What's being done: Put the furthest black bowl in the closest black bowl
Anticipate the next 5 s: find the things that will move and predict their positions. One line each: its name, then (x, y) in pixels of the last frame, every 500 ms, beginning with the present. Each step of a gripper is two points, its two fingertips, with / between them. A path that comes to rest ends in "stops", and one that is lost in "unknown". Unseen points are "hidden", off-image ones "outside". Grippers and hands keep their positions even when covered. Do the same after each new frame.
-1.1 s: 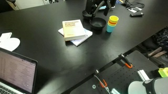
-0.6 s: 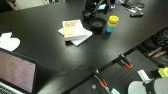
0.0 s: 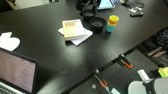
black bowl: (89, 14) (89, 14) (89, 14) (89, 14) (89, 14) (89, 15) (85, 15) (84, 15) stops
gripper: (93, 12)/(82, 16) (87, 10)/(79, 13) (87, 8)/(81, 13) (89, 11)/(84, 15) (88, 16)/(84, 20) (86, 18)/(84, 21) (82, 18)/(82, 18) (79, 13)/(78, 14) (78, 8)/(77, 10) (79, 11)/(75, 15) (79, 14)/(75, 19)

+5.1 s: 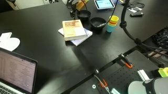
black bowl: (84, 15) (85, 15) (85, 15) (85, 11) (85, 3) hidden (94, 1) (100, 4) (101, 13) (100, 17) (99, 21)
gripper: (79, 14)/(75, 19) (80, 15)/(77, 19) (81, 17)/(80, 18) (82, 14)/(81, 14) (80, 6)/(79, 7) outside outside (94, 5)/(93, 6) (94, 14)/(93, 14) (95, 19)/(94, 20) (97, 14)/(90, 16)

